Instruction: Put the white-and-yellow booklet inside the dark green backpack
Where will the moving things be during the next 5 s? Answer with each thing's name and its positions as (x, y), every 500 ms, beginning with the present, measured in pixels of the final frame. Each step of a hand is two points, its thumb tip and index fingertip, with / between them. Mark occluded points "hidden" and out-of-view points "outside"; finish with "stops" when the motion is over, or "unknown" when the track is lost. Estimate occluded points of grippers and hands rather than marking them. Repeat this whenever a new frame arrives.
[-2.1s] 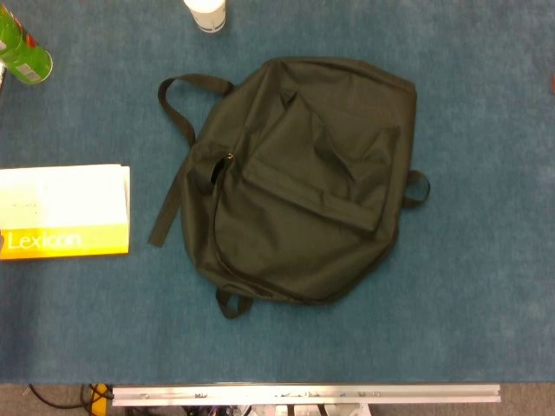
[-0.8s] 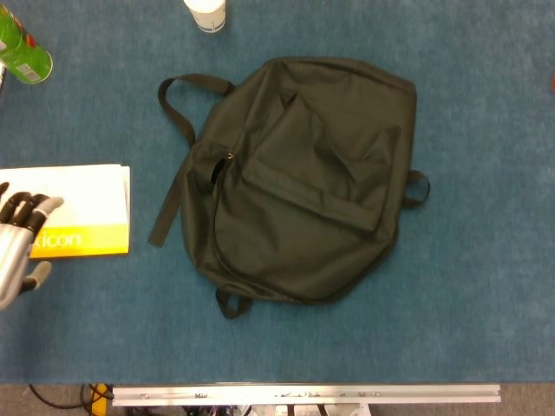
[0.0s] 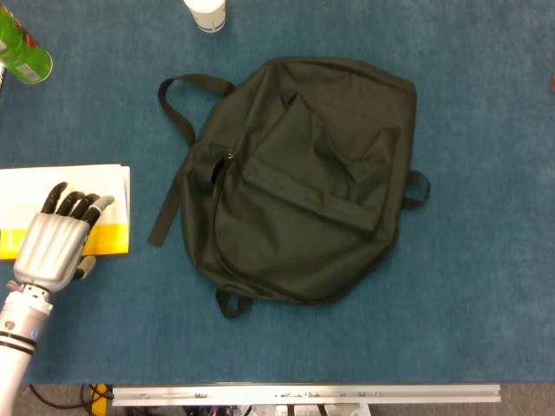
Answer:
white-and-yellow booklet: (63, 211) (63, 211) (65, 210) (65, 206) (63, 195) (50, 173) (35, 154) (45, 157) (69, 155) (71, 156) (62, 157)
left robot hand: (92, 258)/(112, 198) (91, 259)/(111, 199) (93, 256)/(113, 196) (96, 249)/(114, 193) (98, 232)/(114, 185) (83, 194)/(93, 172) (62, 168)/(66, 156) (64, 175)/(68, 166) (71, 177)/(77, 170) (66, 183)/(73, 175) (55, 185)/(61, 177)
right robot hand: outside outside outside outside outside outside outside outside outside (445, 257)/(431, 208) (359, 289)/(335, 249)

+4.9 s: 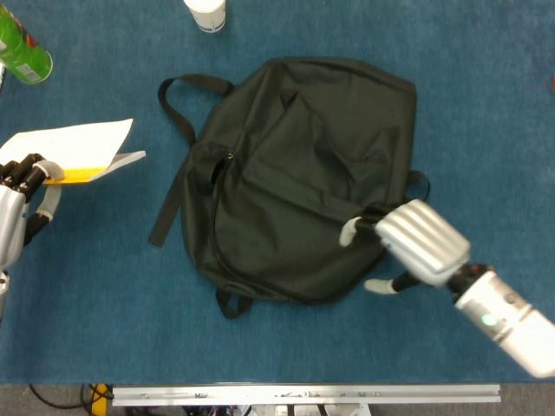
white-and-yellow booklet: (62, 156) (61, 159) (60, 160) (60, 161) (64, 162) (70, 163) (72, 166) (70, 165) (68, 162) (78, 158) (97, 149)
dark green backpack: (298, 179) (298, 179) (298, 179) (299, 177) (302, 166) (309, 152) (309, 153) (309, 153) (309, 153) (312, 153) (316, 153)
right robot hand: (367, 284)/(344, 243) (329, 305)/(301, 270) (304, 309)/(275, 278) (294, 308)/(266, 277) (307, 286)/(282, 249) (332, 262)/(311, 221) (341, 257)/(323, 222) (344, 221)/(333, 208) (349, 197)/(340, 185) (370, 158)/(365, 138) (366, 139)/(362, 119)

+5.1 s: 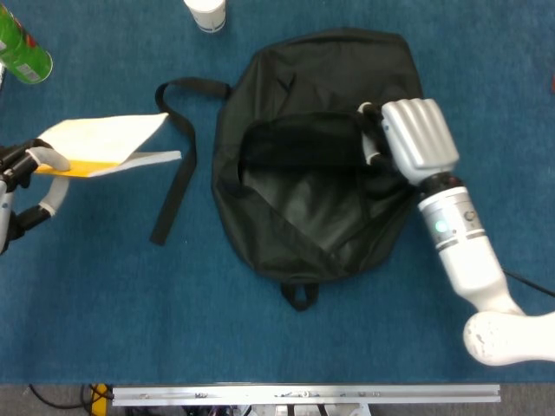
white-and-yellow booklet: (100, 148) (145, 169) (206, 187) (258, 191) (287, 181) (290, 173) (286, 170) (297, 166) (302, 162) (300, 154) (291, 160)
dark green backpack: (317, 153) (315, 153) (313, 155) (311, 155) (310, 155) (309, 158) (302, 168) (297, 175) (298, 171) stops
left robot hand: (63, 177)/(68, 167) (106, 195)/(111, 186) (168, 208)/(173, 199) (223, 201)/(228, 191) (255, 190)/(260, 179) (271, 199)/(278, 191) (282, 208)/(292, 199) (299, 211)/(312, 201) (311, 210)/(323, 203) (313, 197)/(325, 188) (296, 182)/(306, 172)
right robot hand: (365, 137)/(362, 116) (328, 134)/(325, 112) (319, 128)/(317, 105) (314, 125)/(311, 102) (313, 120)/(312, 96) (314, 121)/(313, 97) (312, 126)/(311, 102) (309, 131)/(308, 107) stops

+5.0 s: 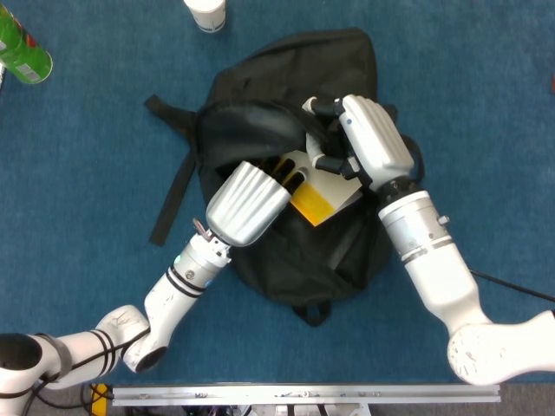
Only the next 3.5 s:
white-and-yellow booklet: (290, 160) (292, 173) (282, 177) (274, 176) hidden hidden hidden hidden
left robot hand: (295, 181)/(305, 171) (271, 173)/(283, 161) (232, 171)/(246, 148) (172, 174)/(189, 136) (152, 177)/(171, 135) (119, 191)/(136, 133) (66, 197)/(72, 140) (25, 207)/(26, 151)
right robot hand: (309, 133)/(307, 110) (320, 129)/(319, 107) (329, 128)/(328, 109) (321, 152)/(318, 133) (319, 201)/(302, 122) (408, 180)/(395, 115) (491, 156)/(483, 126) outside

